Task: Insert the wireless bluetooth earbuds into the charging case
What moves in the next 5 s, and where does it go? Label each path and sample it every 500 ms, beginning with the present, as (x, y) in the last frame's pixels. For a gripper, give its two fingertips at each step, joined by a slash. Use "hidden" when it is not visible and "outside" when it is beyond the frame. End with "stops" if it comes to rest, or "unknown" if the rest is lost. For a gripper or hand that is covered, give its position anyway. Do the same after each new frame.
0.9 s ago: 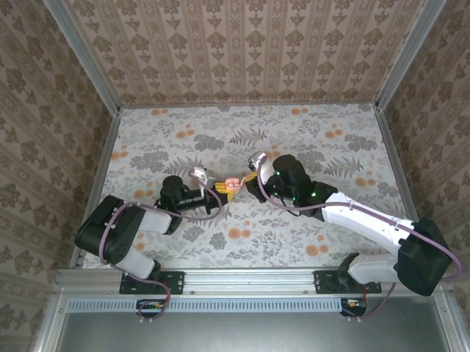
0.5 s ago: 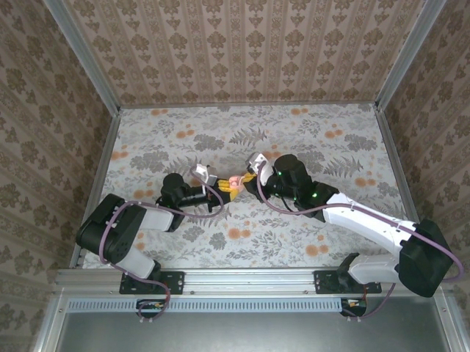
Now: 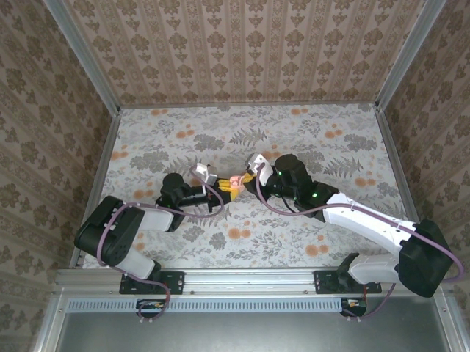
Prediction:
round pink charging case: (236, 183) (238, 182) (239, 181) (240, 180) (244, 182) (250, 187) (251, 193) (251, 198) (250, 204) stops
robot's left gripper: (238, 188)/(238, 190) (238, 185)/(238, 188) (239, 186)/(239, 189) (242, 189)/(243, 192) (243, 186)/(244, 189) (249, 192)/(252, 193) (253, 203)/(256, 203) (241, 205)/(252, 208) (170, 152)/(198, 154) (140, 178)/(166, 177) (135, 171)/(161, 168)
robot's right gripper: (243, 180)/(245, 177) (241, 183)/(244, 178) (243, 187)/(253, 170) (238, 184)/(243, 172) (251, 183)/(254, 173) (274, 178)/(284, 178) (278, 176)/(289, 176) (284, 175)/(296, 176) (304, 164)/(329, 165) (307, 166)/(332, 164) (314, 163)/(339, 163)

